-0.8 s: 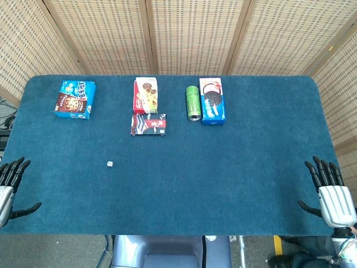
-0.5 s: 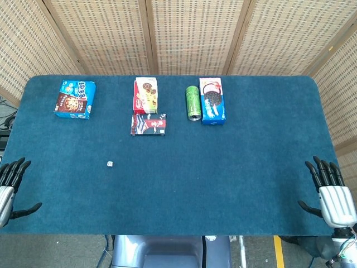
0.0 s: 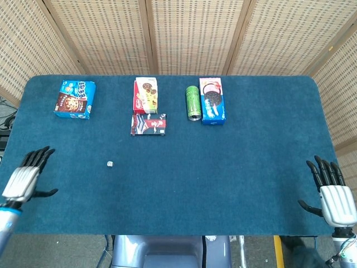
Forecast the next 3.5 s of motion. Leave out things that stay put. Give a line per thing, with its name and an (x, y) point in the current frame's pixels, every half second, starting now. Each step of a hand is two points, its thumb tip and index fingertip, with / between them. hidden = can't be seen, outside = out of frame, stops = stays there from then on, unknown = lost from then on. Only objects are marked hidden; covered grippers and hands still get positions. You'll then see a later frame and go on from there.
small white die: (110, 164) (110, 164) (110, 164) (110, 164) (110, 163) (119, 153) (150, 146) (186, 150)
left robot hand: (57, 190)/(54, 150) (95, 167)/(99, 153) (103, 169)/(107, 157) (110, 170)/(112, 161) (110, 167)/(112, 161) (119, 156)/(119, 150) (125, 147)/(126, 128) (125, 147)/(127, 110)

